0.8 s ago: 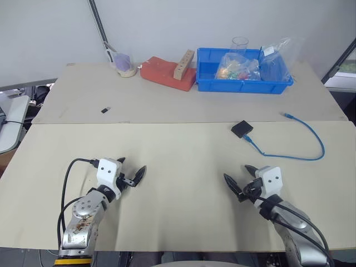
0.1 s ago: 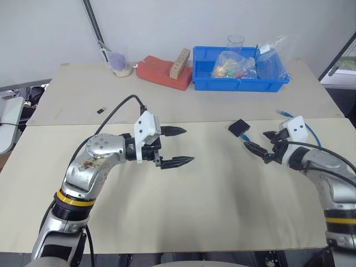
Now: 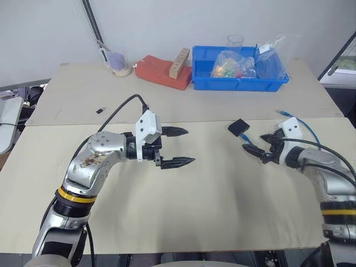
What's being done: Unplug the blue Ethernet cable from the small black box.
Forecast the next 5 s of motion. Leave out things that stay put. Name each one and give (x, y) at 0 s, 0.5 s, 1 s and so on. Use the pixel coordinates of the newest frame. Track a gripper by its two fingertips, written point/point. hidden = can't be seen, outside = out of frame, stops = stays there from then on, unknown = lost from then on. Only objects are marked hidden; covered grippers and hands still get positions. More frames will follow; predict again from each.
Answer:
small black box: (239, 128) (237, 127) (218, 127) (200, 127) (185, 127) (187, 133) (188, 137) (188, 137) (182, 142) (175, 145) (159, 133)
blue Ethernet cable: (291, 141) (289, 139) (276, 136) (262, 134) (252, 132) (252, 137) (253, 139) (253, 141) (267, 144) (271, 148) (273, 151)
left gripper: (189, 132)/(196, 159) (186, 136)/(190, 163) (187, 131)/(191, 149) (189, 126)/(191, 136) (190, 122)/(192, 125) (192, 130)/(193, 134) (193, 134)/(195, 138) (193, 135)/(195, 138) (187, 140)/(189, 144) (180, 142)/(181, 146) (163, 125)/(166, 132)
right gripper: (242, 145)/(260, 136) (235, 140)/(248, 132) (222, 138)/(230, 130) (209, 135)/(212, 128) (199, 133)/(197, 127) (198, 141)/(200, 129) (198, 146)/(200, 133) (198, 146)/(201, 139) (220, 156)/(223, 151) (219, 173)/(222, 161) (201, 143)/(216, 120)

